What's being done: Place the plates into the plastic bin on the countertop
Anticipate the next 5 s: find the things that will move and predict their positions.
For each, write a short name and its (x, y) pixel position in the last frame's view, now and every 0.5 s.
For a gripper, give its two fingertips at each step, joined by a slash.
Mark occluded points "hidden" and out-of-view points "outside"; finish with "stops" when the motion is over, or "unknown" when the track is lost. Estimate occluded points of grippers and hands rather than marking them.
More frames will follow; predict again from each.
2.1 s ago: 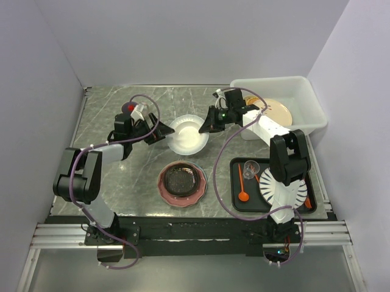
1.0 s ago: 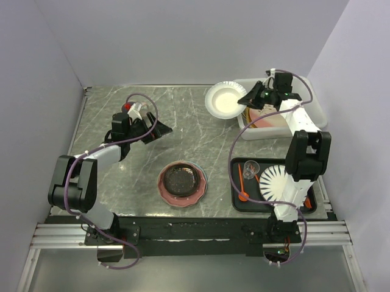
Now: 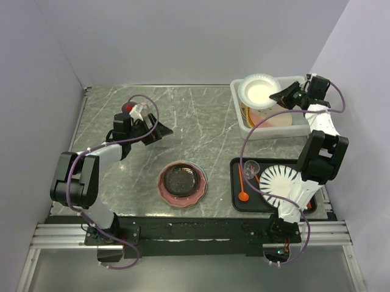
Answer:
white plate: (260, 91) (261, 97) (264, 107) (265, 110) stops
clear brownish plate: (182, 179) (182, 179) (182, 179) (182, 179) (182, 179) (182, 179) (182, 179) (182, 179) (182, 179) (184, 179) (185, 171)
black plate: (181, 180) (181, 180) (181, 180) (181, 180) (181, 180) (181, 180) (181, 180) (181, 180) (181, 180) (184, 180) (185, 172)
robot's left gripper: (162, 137)/(172, 131) (162, 137)/(172, 131) (162, 138)/(172, 131) (162, 138)/(172, 131) (162, 141)/(172, 135) (160, 147)/(171, 141) (159, 163)/(172, 157) (157, 169)/(170, 164) (161, 177)/(171, 173) (170, 179)/(170, 179) (168, 169)/(168, 169)
robot's right gripper: (271, 97)/(271, 98) (272, 103)/(272, 104) (274, 113)/(274, 114) (270, 110)/(279, 121) (274, 104)/(289, 116) (259, 93)/(276, 103) (229, 111)/(246, 117) (224, 119)/(241, 124) (224, 120)/(241, 124) (222, 120)/(238, 125) (215, 126)/(230, 130)

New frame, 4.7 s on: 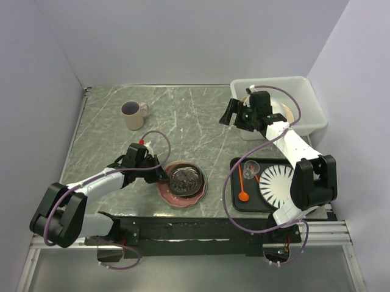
clear brownish plate: (185, 179) (185, 166) (186, 165) (186, 165) (185, 165) (184, 163) (188, 151) (209, 123) (223, 113) (236, 105) (251, 101)
black plate: (185, 180) (185, 167) (186, 166) (185, 167) (183, 173) (181, 180) stops
robot's left gripper: (169, 178)/(169, 178) (169, 165)/(169, 165) (170, 165)/(170, 165) (170, 166)/(170, 166) (164, 170)/(171, 168) (155, 171)/(171, 165) (151, 166)/(167, 160) (151, 168)/(168, 162) (152, 169)/(169, 164) stops
robot's right gripper: (220, 121)/(236, 126) (211, 130)/(224, 134) (198, 148)/(206, 150) (192, 164)/(194, 165) (192, 166)/(193, 166) (191, 161)/(192, 161) (194, 153)/(195, 153) (217, 125)/(218, 126) (228, 117)/(229, 117) (244, 108)/(244, 109) (259, 106)/(260, 107)

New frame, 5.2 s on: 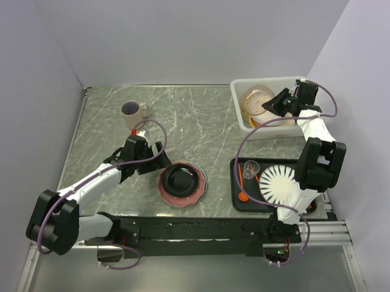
clear brownish plate: (258, 100) (263, 100) (265, 102) (266, 106) (268, 111) (269, 111) (271, 111) (272, 110) hidden hidden hidden
black plate: (180, 180) (180, 180) (180, 180) (180, 180) (180, 180) (180, 180) (180, 180) (180, 180) (185, 182) (191, 181) (190, 175)
robot's left gripper: (154, 169)/(171, 163) (154, 167)/(171, 162) (154, 168)/(171, 162) (154, 168)/(171, 162) (154, 167)/(171, 162) (155, 167)/(172, 161) (159, 171)/(174, 167) (161, 175)/(177, 171) (170, 175)/(180, 174) (177, 176)/(177, 176) (174, 169)/(174, 169)
robot's right gripper: (263, 106)/(264, 107) (268, 106)/(269, 107) (270, 108)/(271, 109) (270, 112)/(273, 115) (270, 109)/(281, 119) (270, 106)/(285, 117) (259, 100)/(275, 109) (250, 108)/(266, 116) (245, 105)/(261, 113) (244, 105)/(260, 113) (238, 106)/(253, 113)

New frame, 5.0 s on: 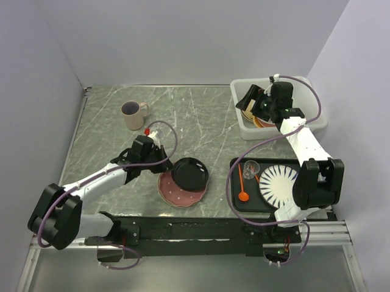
black plate: (190, 174) (189, 160) (188, 148) (188, 148) (186, 147) (186, 146) (187, 146) (200, 133) (221, 112) (240, 104) (257, 102)
robot's left gripper: (174, 167)/(174, 167) (174, 155)/(174, 155) (172, 143)/(172, 143) (171, 143)/(171, 143) (169, 143)/(169, 143) (168, 144)/(170, 143) (161, 142)/(175, 137) (160, 143)/(175, 137) (161, 147)/(176, 141) (162, 148)/(177, 142) (163, 149)/(178, 143)
robot's right gripper: (237, 105)/(252, 113) (223, 111)/(235, 117) (202, 131)/(213, 136) (191, 142)/(199, 146) (194, 143)/(194, 143) (194, 143)/(194, 143) (195, 142)/(196, 142) (208, 129)/(208, 129) (232, 111)/(233, 111) (250, 105)/(251, 105) (265, 104)/(266, 105)

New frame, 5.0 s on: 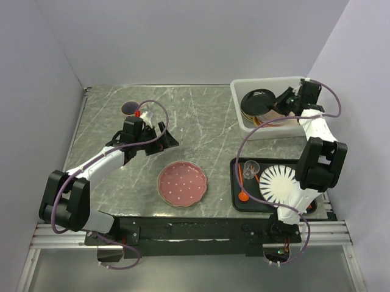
black plate: (258, 102) (273, 102) (275, 106) stops
pink dotted plate: (182, 184) (182, 184) (182, 184) (182, 184) (182, 184) (182, 184) (182, 184) (191, 181) (195, 176) (194, 173) (193, 172)
cream and blue plate: (183, 183) (183, 183) (183, 183) (183, 183) (183, 183) (183, 183) (183, 183) (194, 184) (199, 180) (197, 177) (196, 176)
robot's left gripper: (163, 149)/(178, 143) (164, 149)/(178, 144) (164, 149)/(178, 144) (163, 149)/(178, 143) (163, 149)/(177, 144) (160, 162)/(175, 156) (157, 182)/(173, 175) (171, 180)/(171, 180) (176, 174)/(176, 174) (173, 172)/(173, 172) (173, 172)/(173, 172)
robot's right gripper: (268, 104)/(268, 105) (282, 105)/(283, 106) (285, 107)/(285, 108) (282, 109)/(287, 117) (282, 103)/(294, 116) (274, 98)/(287, 111) (232, 105)/(247, 112) (216, 138)/(232, 143) (209, 152)/(223, 155) (207, 158)/(215, 160) (207, 165)/(209, 165)

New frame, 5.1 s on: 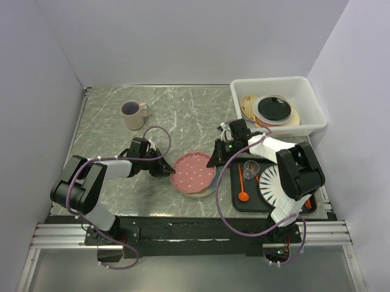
pink dotted plate: (193, 172) (192, 172) (192, 171) (192, 168) (195, 152) (205, 122) (221, 101) (238, 95) (258, 92) (268, 96) (271, 97)
robot's left gripper: (173, 171)/(173, 171) (168, 172)/(172, 170) (157, 170)/(172, 162) (155, 168)/(170, 160) (152, 154)/(168, 146) (151, 149)/(167, 142) stops
robot's right gripper: (208, 166)/(209, 166) (206, 165)/(208, 166) (206, 165)/(208, 166) (206, 162)/(208, 162) (205, 148)/(207, 148) (220, 119)/(222, 120) (238, 101)/(240, 102) (255, 93)/(258, 95) (272, 94)/(275, 96) (283, 99)/(285, 101) (284, 104)/(286, 106)

